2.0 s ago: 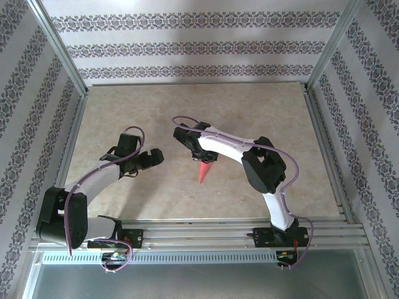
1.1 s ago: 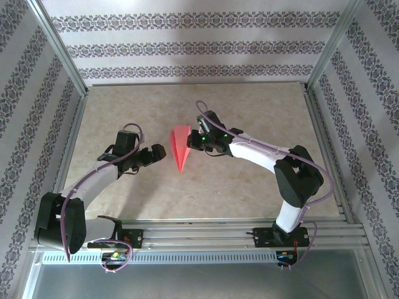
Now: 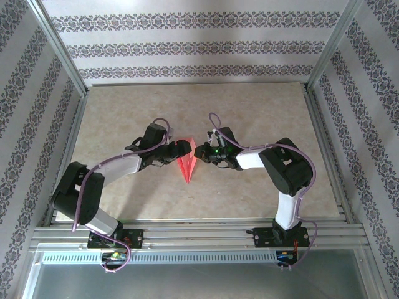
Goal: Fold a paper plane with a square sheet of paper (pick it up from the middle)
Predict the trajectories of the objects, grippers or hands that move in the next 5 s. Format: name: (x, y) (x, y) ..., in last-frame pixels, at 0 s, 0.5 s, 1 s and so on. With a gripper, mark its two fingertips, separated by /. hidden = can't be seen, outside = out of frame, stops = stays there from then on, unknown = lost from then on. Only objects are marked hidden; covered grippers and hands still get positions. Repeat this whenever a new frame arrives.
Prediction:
robot's left gripper: (179, 156)/(191, 150) (179, 160)/(192, 153) (178, 161)/(191, 154) (180, 161)/(193, 156) (183, 165)/(194, 162) (189, 167)/(201, 166) (186, 169)/(195, 169) (186, 166)/(192, 165) (187, 167)/(192, 167) (186, 167)/(188, 167) (183, 164)/(187, 164)
robot's right gripper: (193, 154)/(194, 155) (196, 155)/(196, 156) (197, 157)/(199, 158) (197, 158)/(200, 160) (198, 160)/(199, 161) (198, 160)/(200, 161) (199, 160)/(200, 161) (199, 160)/(200, 161) (199, 160)/(200, 161) (202, 151)/(206, 155) (214, 146)/(222, 151)

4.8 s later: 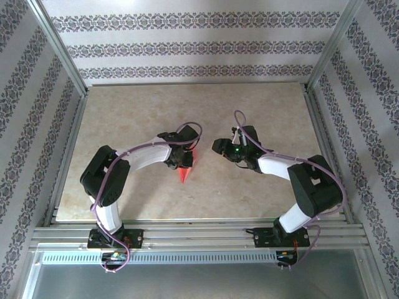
red folded paper plane: (186, 159) (186, 161) (187, 162) (187, 162) (185, 143) (188, 138) (190, 132) stops
robot's left gripper: (183, 165)/(185, 165) (183, 166)/(186, 166) (183, 167)/(187, 167) (184, 167)/(186, 167) (183, 147)/(184, 147) (187, 135)/(188, 135) (187, 137)/(191, 138) (185, 138)/(190, 137) (184, 134)/(193, 133) (178, 123)/(191, 122) (113, 132)/(137, 124)
robot's right gripper: (212, 147)/(219, 151) (215, 147)/(223, 152) (216, 147)/(223, 152) (216, 147)/(223, 151) (220, 142)/(234, 148) (226, 141)/(243, 147) (227, 141)/(244, 146) (226, 141)/(243, 147) (228, 140)/(245, 146) (231, 136)/(249, 142) (262, 118)/(285, 124)

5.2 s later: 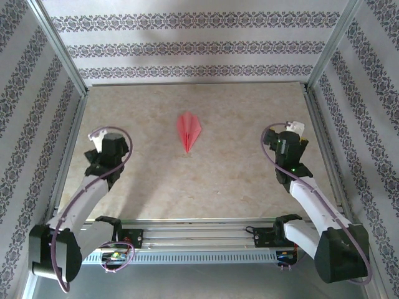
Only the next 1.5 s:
robot's left gripper: (94, 150)/(116, 140) (99, 155)/(121, 148) (112, 145)/(134, 143) (114, 140)/(135, 138)
robot's right gripper: (273, 130)/(296, 137) (266, 137)/(288, 140) (258, 137)/(280, 138) (259, 134)/(280, 135)

